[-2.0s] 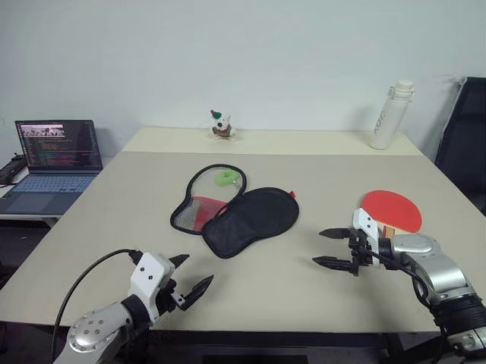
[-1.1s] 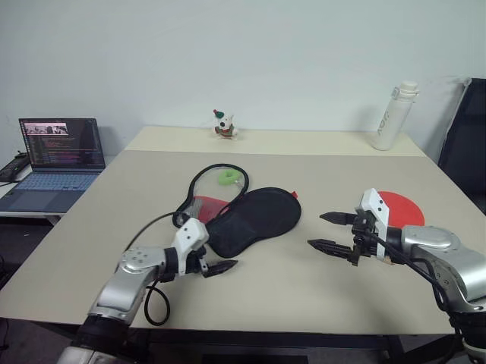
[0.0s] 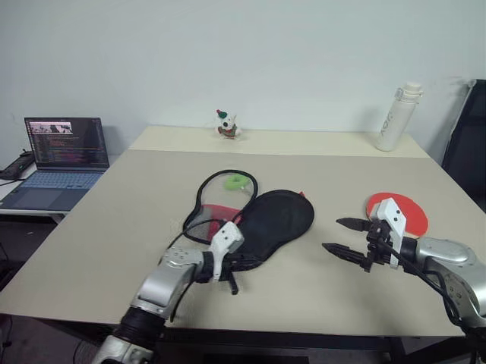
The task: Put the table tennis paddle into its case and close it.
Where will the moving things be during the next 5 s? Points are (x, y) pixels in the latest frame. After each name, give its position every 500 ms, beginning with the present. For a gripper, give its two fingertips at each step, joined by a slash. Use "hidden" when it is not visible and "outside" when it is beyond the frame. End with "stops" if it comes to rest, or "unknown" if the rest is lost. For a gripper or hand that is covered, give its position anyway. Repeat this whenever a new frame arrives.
red and black paddle case: (250, 217) (279, 209) (274, 209) (272, 209) (274, 210) (282, 215) (299, 218) stops
green ring zipper charm: (236, 182) (248, 185) (243, 186) (241, 186) (242, 186) (249, 187) (264, 192) stops
left gripper: (257, 256)/(262, 262) (303, 244)/(308, 250) (239, 237)/(250, 250) (214, 229)/(227, 241) (215, 226)/(228, 240) (220, 228)/(231, 244) (227, 237)/(236, 255) (229, 243)/(238, 261) (235, 237)/(244, 256) (260, 226)/(265, 250) (260, 234)/(267, 257)
right gripper: (336, 221)/(321, 244) (343, 214)/(327, 237) (337, 224)/(317, 233) (311, 231)/(296, 235) (304, 235)/(293, 238) (310, 240)/(305, 243) (338, 242)/(333, 244) (338, 235)/(333, 237) (343, 223)/(340, 226) (396, 195)/(374, 226) (389, 214)/(371, 234)

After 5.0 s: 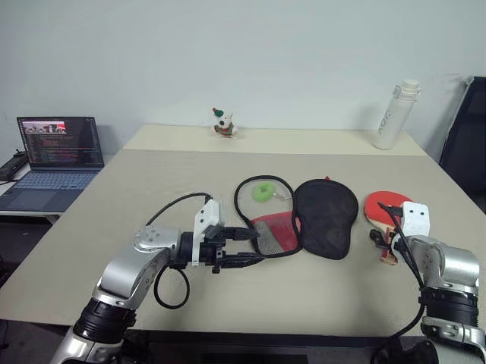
red and black paddle case: (297, 217) (297, 217) (297, 217) (294, 216) (289, 215) (289, 215) (289, 215) (289, 215) (292, 215) (295, 213) (308, 212)
red table tennis paddle: (393, 220) (376, 210) (343, 192) (327, 194) (324, 204) (322, 206) (320, 209) (322, 207) (325, 207) stops
left gripper: (260, 234)/(267, 257) (254, 237)/(259, 259) (248, 237)/(254, 259) (245, 236)/(252, 258) (246, 234)/(252, 256) (246, 234)/(252, 256) (246, 234)/(251, 256) (231, 230)/(240, 247) (223, 218)/(225, 221) (248, 218)/(250, 220) (286, 202)/(288, 205)
right gripper: (389, 214)/(371, 234) (375, 219)/(368, 226) (348, 207)/(339, 212) (333, 211)/(323, 215) (328, 220)/(317, 224) (325, 218)/(309, 224) (322, 211)/(295, 220) (328, 184)/(299, 201) (329, 203)/(314, 224) (346, 209)/(330, 231) (374, 211)/(356, 230)

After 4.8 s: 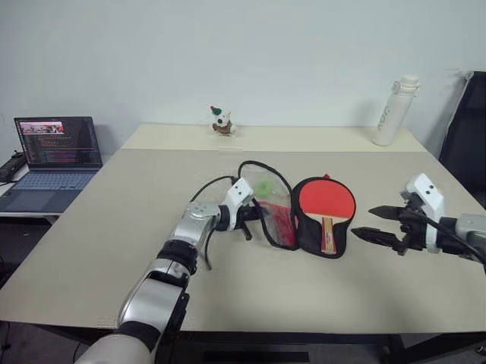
red and black paddle case: (300, 211) (320, 214) (324, 215) (319, 215) (312, 214) (301, 215) (281, 222) (283, 254) (283, 267) (285, 265) (287, 264)
red table tennis paddle: (327, 208) (324, 207) (328, 208) (323, 208) (315, 207) (304, 209) (282, 216) (284, 243) (285, 254) stops
green ring zipper charm: (264, 189) (260, 190) (264, 190) (260, 191) (254, 192) (248, 193) (245, 193) (245, 207) (245, 213) stops
left gripper: (268, 210)/(270, 213) (313, 190)/(314, 193) (270, 198)/(271, 200) (253, 203)/(255, 205) (244, 207)/(245, 209) (230, 226)/(231, 229) (213, 265)/(214, 268) (213, 274)/(214, 277) stops
right gripper: (368, 211)/(351, 231) (384, 212)/(364, 228) (362, 219)/(340, 226) (346, 221)/(329, 225) (331, 222)/(321, 225) (313, 225)/(307, 227) (287, 232)/(283, 236) (294, 266)/(290, 269) (297, 279)/(293, 282) (301, 275)/(297, 278) (305, 278)/(300, 283)

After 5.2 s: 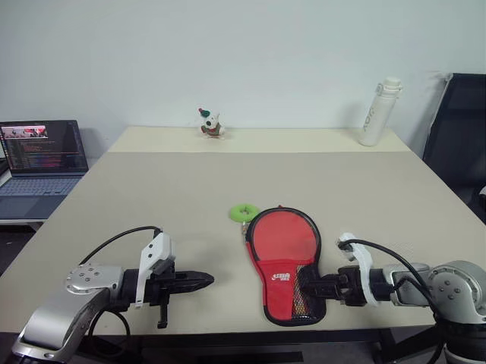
green ring zipper charm: (245, 213) (245, 213) (250, 212) (248, 213) (251, 212) (250, 212) (241, 202) (283, 190) (315, 199) (322, 211) (313, 218)
left gripper: (213, 278)/(214, 281) (209, 246)/(210, 249) (202, 206)/(222, 221) (232, 205)/(250, 219) (247, 214)/(252, 219) (248, 215)/(251, 218) (240, 204)/(244, 208) (281, 190)/(285, 193) (313, 199)/(317, 203) (317, 208)/(325, 213) (282, 199)/(297, 210)
right gripper: (305, 282)/(300, 288) (293, 231)/(279, 247) (278, 237)/(260, 255) (279, 239)/(260, 256) (281, 238)/(261, 255) (277, 236)/(261, 251) (276, 243)/(259, 256) (276, 249)/(260, 262) (279, 252)/(262, 265) stops

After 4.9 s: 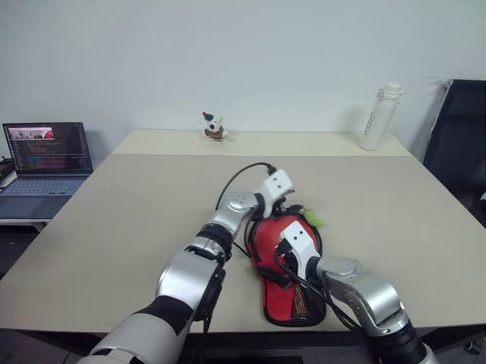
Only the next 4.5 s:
red and black paddle case: (287, 266) (291, 266) (291, 266) (291, 266) (292, 267) (294, 267) (298, 268) (301, 269) (300, 269) (295, 269)
red table tennis paddle: (288, 253) (292, 253) (292, 253) (292, 253) (293, 254) (295, 254) (299, 256) (302, 257) (301, 257) (296, 256)
green ring zipper charm: (312, 218) (315, 218) (315, 218) (317, 218) (325, 217) (340, 220) (368, 278) (375, 354) (349, 361) (326, 353)
left gripper: (287, 198)/(304, 206) (269, 208)/(278, 223) (279, 226)/(287, 243) (282, 232)/(290, 249) (284, 234)/(292, 251) (286, 236)/(293, 254) (292, 237)/(298, 254) (294, 237)/(301, 255) (292, 237)/(299, 254) (280, 234)/(288, 251)
right gripper: (275, 253)/(257, 269) (289, 233)/(272, 255) (316, 209)/(297, 227) (319, 210)/(302, 225) (327, 211)/(318, 220) (342, 217)/(338, 221) (367, 276)/(361, 284) (376, 348)/(370, 357) (354, 340)/(350, 347) (331, 262)/(330, 284)

